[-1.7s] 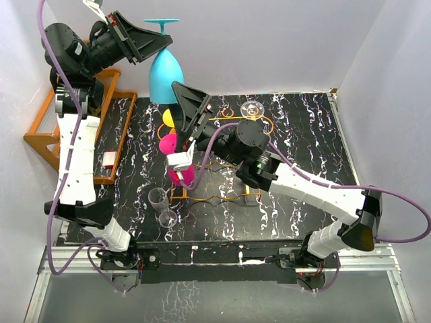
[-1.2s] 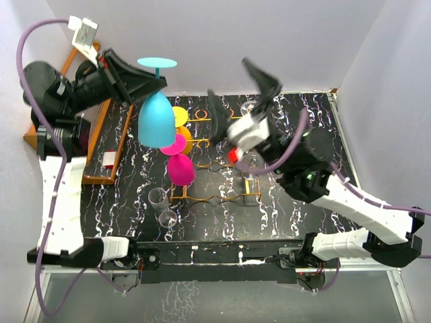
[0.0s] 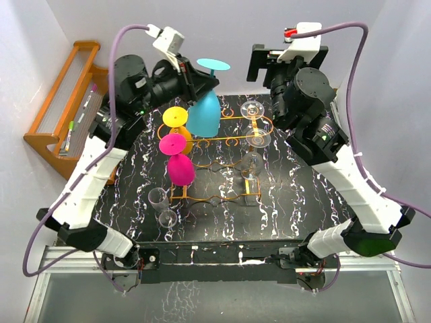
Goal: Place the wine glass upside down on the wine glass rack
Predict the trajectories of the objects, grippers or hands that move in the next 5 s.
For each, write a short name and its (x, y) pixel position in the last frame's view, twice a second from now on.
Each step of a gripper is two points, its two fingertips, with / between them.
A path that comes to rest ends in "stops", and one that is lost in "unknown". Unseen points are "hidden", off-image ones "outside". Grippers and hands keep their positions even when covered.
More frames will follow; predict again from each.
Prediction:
blue plastic wine glass: (205, 106) (188, 137) (189, 167) (197, 174) (202, 174) (201, 171) (200, 169) (201, 166) (203, 162) (200, 160) (200, 156)
robot's left gripper: (215, 77)/(216, 78) (203, 100)/(204, 102) (199, 150)/(200, 151) (208, 153)/(208, 154) (209, 152)/(210, 153) (208, 151)/(209, 152) (205, 149)/(206, 150) (203, 147)/(209, 150) (201, 145)/(208, 149) (198, 142)/(205, 146) (198, 141)/(205, 145)
robot's right gripper: (258, 52)/(297, 53) (288, 45)/(323, 50) (273, 61)/(303, 64) (281, 60)/(313, 63) (280, 66)/(311, 68) (279, 67)/(311, 69) (280, 70)/(312, 70) (283, 71)/(315, 71) (281, 75)/(313, 74) stops

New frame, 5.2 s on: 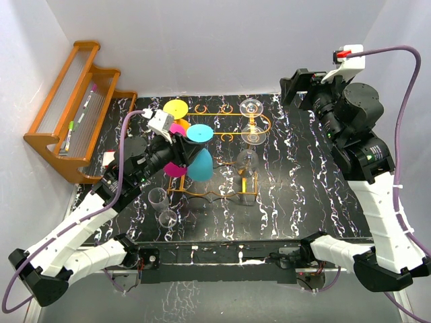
clear champagne flute: (162, 206) (162, 206) (162, 206) (162, 206) (162, 206) (162, 206) (162, 205) (159, 205) (153, 193) (135, 153) (108, 123)
robot's left gripper: (195, 140)/(202, 143) (195, 144)/(203, 149) (190, 154)/(198, 161) (153, 143)/(173, 164) (133, 175)/(155, 194) (138, 181)/(154, 193) (149, 184)/(158, 191) (152, 187)/(152, 187) (143, 191)/(144, 191) (117, 128)/(118, 129) (87, 126)/(88, 127)
robot's right gripper: (283, 79)/(315, 77) (282, 81)/(314, 79) (279, 89)/(309, 88) (272, 98)/(300, 98) (270, 110)/(297, 110) (274, 117)/(300, 116) (274, 118)/(300, 115) (275, 118)/(301, 115) (274, 118)/(300, 116) (263, 98)/(288, 97) (260, 88)/(283, 86)

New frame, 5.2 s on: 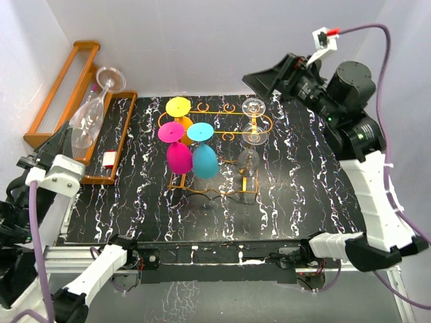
clear champagne flute: (94, 112) (85, 70) (94, 70) (109, 76) (116, 83) (117, 83) (118, 83) (149, 79) (218, 115) (237, 179) (234, 177)
robot's left gripper: (72, 119)/(73, 119) (66, 86)/(67, 86) (66, 95)/(67, 95) (80, 99)/(81, 100) (86, 105)/(87, 106) (85, 105)/(86, 106) (86, 105)/(87, 105) (66, 95)/(113, 115) (90, 96)/(122, 105) (92, 123)/(121, 125) (90, 123)/(119, 124)
robot's right gripper: (244, 76)/(262, 76) (166, 75)/(171, 82) (131, 57)/(126, 58) (134, 45)/(122, 44) (129, 45)/(123, 46) (124, 50)/(120, 50) (124, 52)/(122, 52) (148, 29)/(148, 29) (219, 114)/(221, 112) (229, 174)/(230, 172) (226, 166)/(228, 164)

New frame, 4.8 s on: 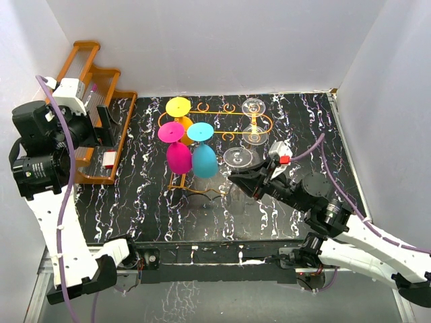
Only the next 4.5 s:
clear champagne flute: (237, 182) (227, 168) (227, 162) (226, 159) stops
robot's left gripper: (91, 123)/(120, 125) (89, 124)/(118, 124) (89, 123)/(118, 123) (91, 123)/(119, 123) (98, 124)/(123, 125) (101, 125)/(126, 126) (101, 125)/(126, 126) (99, 126)/(125, 126) (90, 135)/(117, 131) (91, 143)/(117, 136)
robot's right gripper: (229, 174)/(230, 172) (220, 160)/(222, 158) (221, 151)/(224, 150) (220, 146)/(222, 145) (221, 146)/(223, 146) (217, 148)/(226, 145) (216, 156)/(234, 148) (224, 168)/(246, 158) (240, 182)/(259, 171) (266, 183)/(283, 183)

